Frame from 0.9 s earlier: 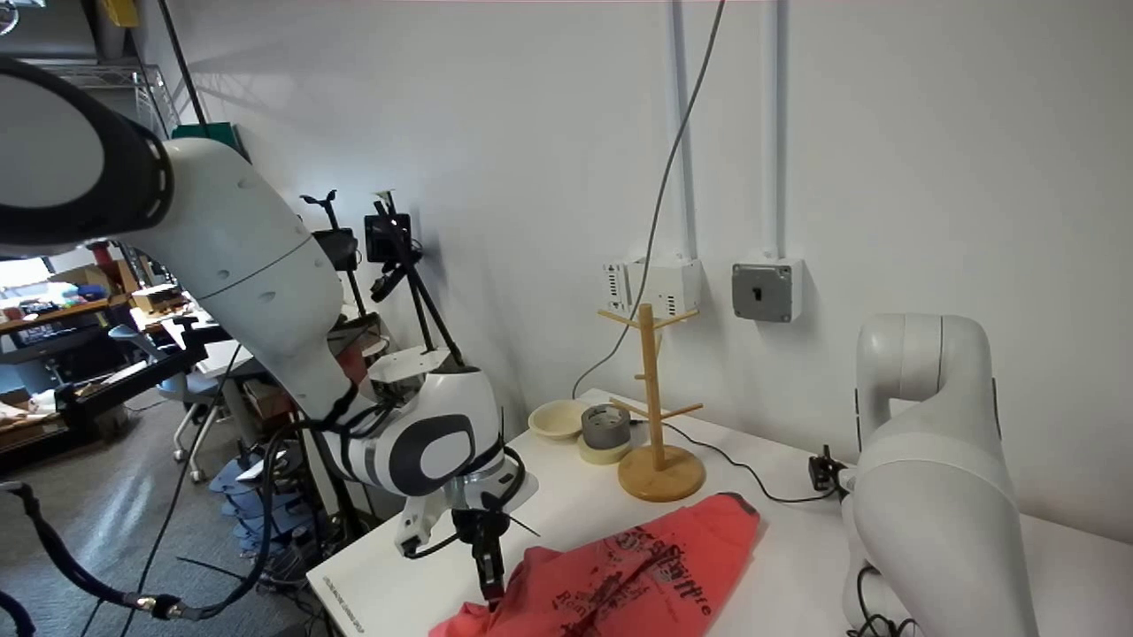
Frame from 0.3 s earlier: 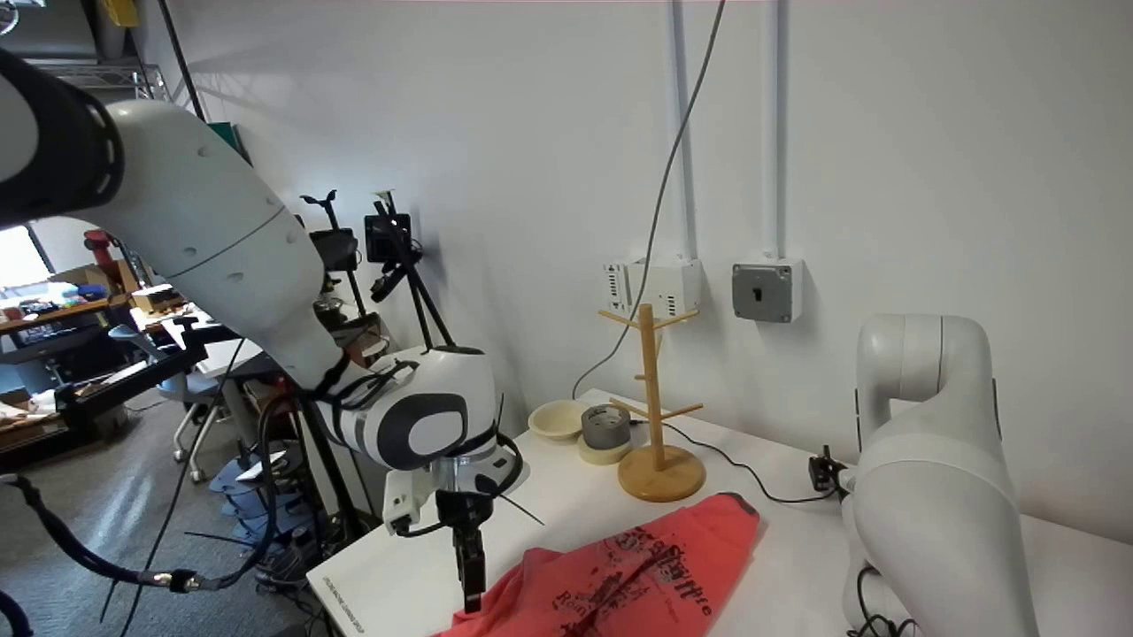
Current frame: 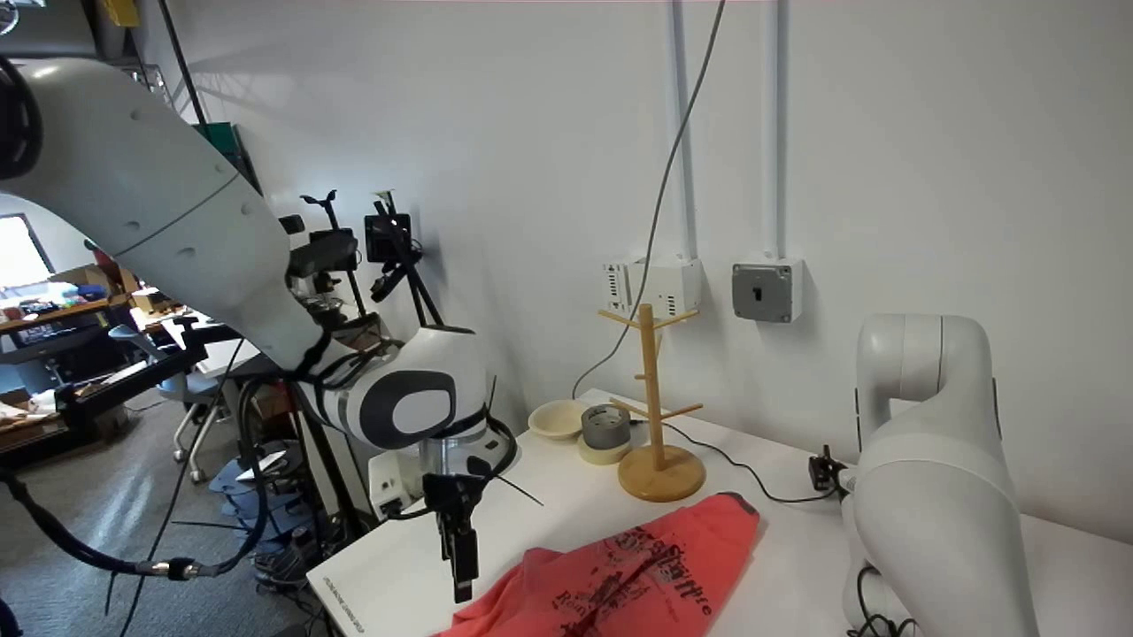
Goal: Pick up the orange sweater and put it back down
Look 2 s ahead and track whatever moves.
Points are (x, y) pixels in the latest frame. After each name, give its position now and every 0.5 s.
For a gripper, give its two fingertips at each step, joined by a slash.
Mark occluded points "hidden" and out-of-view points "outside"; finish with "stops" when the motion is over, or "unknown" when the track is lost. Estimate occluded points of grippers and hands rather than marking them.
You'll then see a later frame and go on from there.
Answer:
gripper: (465, 598)/(452, 560) (463, 575)/(445, 541) (467, 552)/(445, 517) (492, 504)/(462, 476) (491, 503)/(461, 475)

